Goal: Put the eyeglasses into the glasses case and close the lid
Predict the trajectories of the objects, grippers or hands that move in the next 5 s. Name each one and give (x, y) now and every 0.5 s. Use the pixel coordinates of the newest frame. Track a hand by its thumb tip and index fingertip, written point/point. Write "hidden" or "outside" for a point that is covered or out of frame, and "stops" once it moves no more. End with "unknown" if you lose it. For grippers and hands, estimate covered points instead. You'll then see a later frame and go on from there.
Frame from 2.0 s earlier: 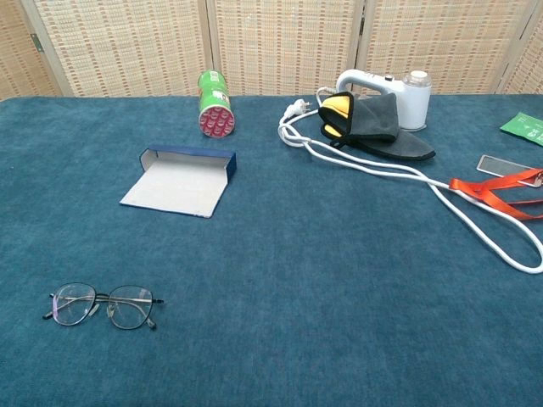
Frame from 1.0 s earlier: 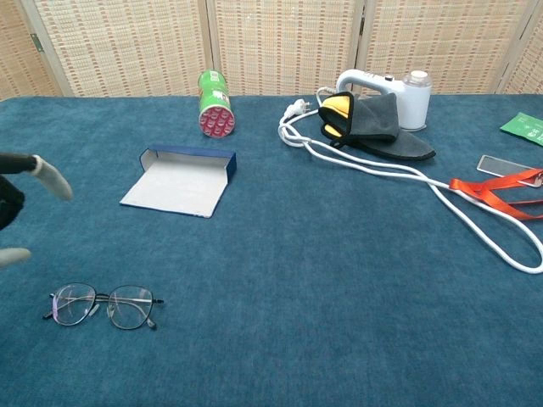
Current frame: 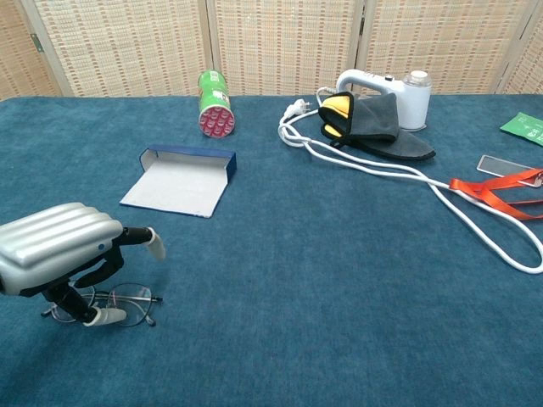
thin black-framed eyeglasses: (102, 304) (80, 287) (80, 287) (68, 292) (55, 288) (76, 243) (134, 197) (169, 179) (176, 180) (180, 183) (181, 184)
silver five-fingered robot hand: (125, 315)/(162, 258) (81, 299)/(120, 247) (81, 293)/(104, 261) (74, 300)/(87, 282) (65, 293)/(67, 282) (85, 247)/(82, 239) (142, 201)/(139, 192) (175, 183)/(173, 175) (178, 180)/(185, 169) (169, 180)/(194, 148) (160, 185)/(195, 126)

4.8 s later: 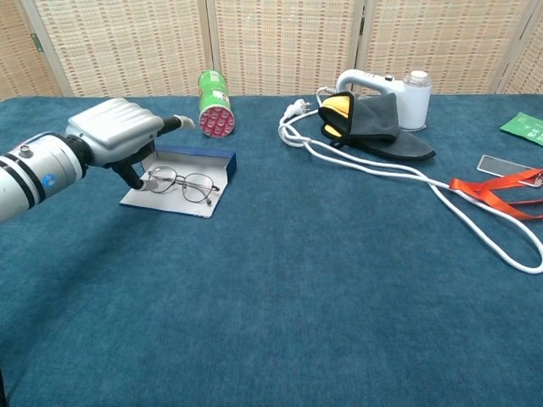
thin black-framed eyeglasses: (181, 184) (181, 184) (178, 179) (177, 176) (178, 176) (178, 172) (178, 170) stops
silver five-fingered robot hand: (157, 185)/(193, 126) (165, 184)/(198, 125) (160, 173)/(184, 115) (165, 173)/(190, 115) (183, 180)/(212, 124) (185, 174)/(212, 118) (177, 170)/(203, 115) (171, 165)/(196, 112) (174, 162)/(195, 106) (167, 178)/(188, 114) (168, 204)/(195, 140)

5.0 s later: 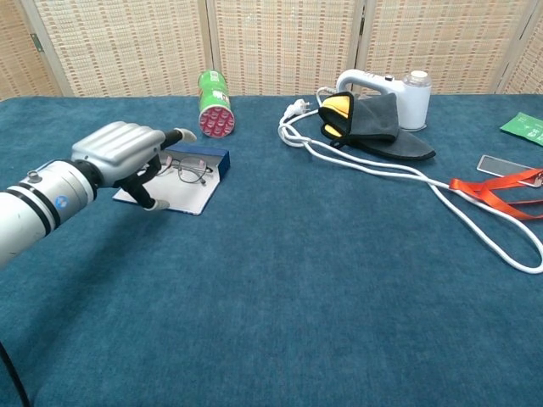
thin black-framed eyeglasses: (176, 167) (176, 167) (176, 167) (176, 162) (176, 155) (176, 153) (176, 158) (166, 175) (147, 188) (135, 185) (133, 178)
dark blue folding glasses case: (173, 177) (173, 177) (173, 177) (175, 171) (176, 160) (179, 154) (177, 157) (164, 172) (144, 187) (135, 185) (131, 176)
silver five-fingered robot hand: (168, 204)/(195, 140) (172, 209)/(199, 147) (175, 212)/(202, 153) (176, 204)/(192, 157) (175, 181)/(177, 158) (173, 165)/(170, 153) (171, 172)/(165, 166) (150, 185)/(143, 178) (120, 192)/(114, 183) (120, 183)/(117, 174) (129, 169)/(128, 158)

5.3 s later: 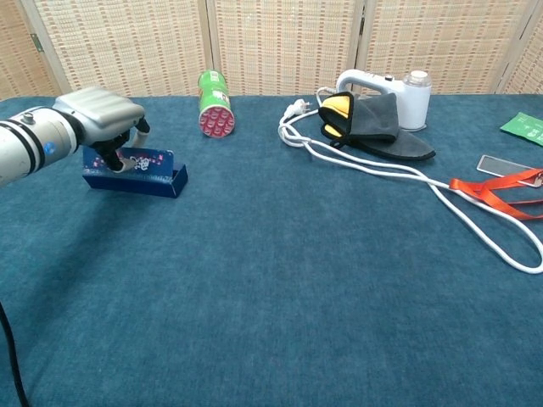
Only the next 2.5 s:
dark blue folding glasses case: (134, 173) (132, 173) (132, 174) (134, 179) (137, 186) (137, 186)
silver five-fingered robot hand: (135, 163)/(136, 150) (131, 162)/(155, 131) (126, 174)/(152, 136) (126, 189)/(145, 159) (109, 184)/(123, 149) (51, 159)/(61, 103)

